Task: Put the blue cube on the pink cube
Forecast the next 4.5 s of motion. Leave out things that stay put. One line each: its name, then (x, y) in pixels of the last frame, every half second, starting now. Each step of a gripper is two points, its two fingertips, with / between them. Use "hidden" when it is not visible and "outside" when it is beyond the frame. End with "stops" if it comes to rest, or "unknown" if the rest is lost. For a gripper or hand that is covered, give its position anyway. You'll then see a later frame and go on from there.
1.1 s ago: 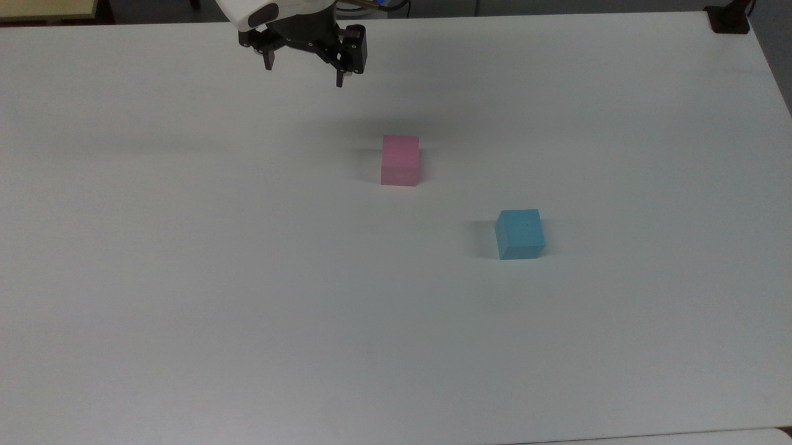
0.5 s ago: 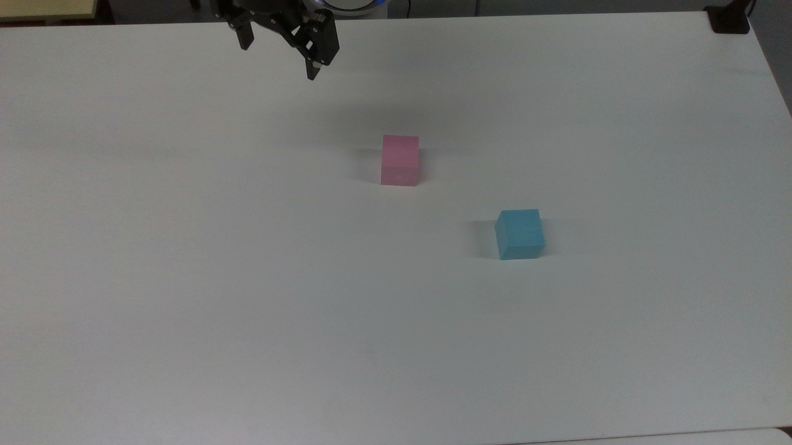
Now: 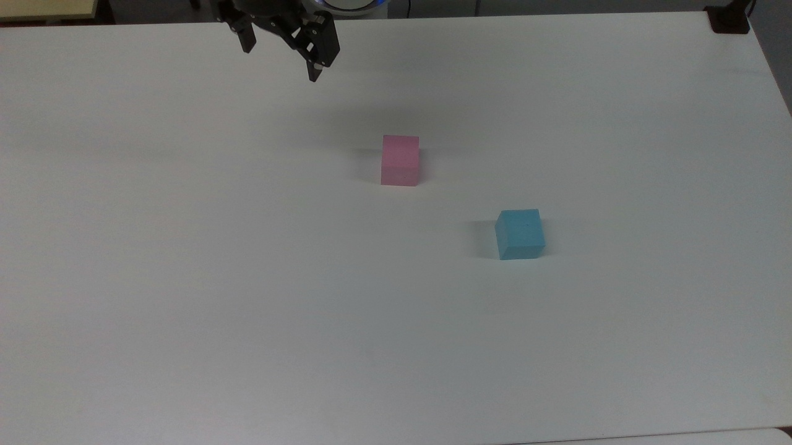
blue cube: (520, 234) (520, 234) (520, 234) (520, 234) (520, 234) (531, 231) (482, 163) (406, 129) (401, 133) (396, 137)
gripper: (251, 53)/(312, 79) (258, 63)/(323, 84) (369, 136)/(435, 144) (478, 188)/(539, 186) (499, 223)/(553, 220) (515, 230)/(549, 228) (464, 147)/(502, 146) (390, 124)/(422, 125) (387, 127)/(418, 129) (377, 133)/(423, 138)

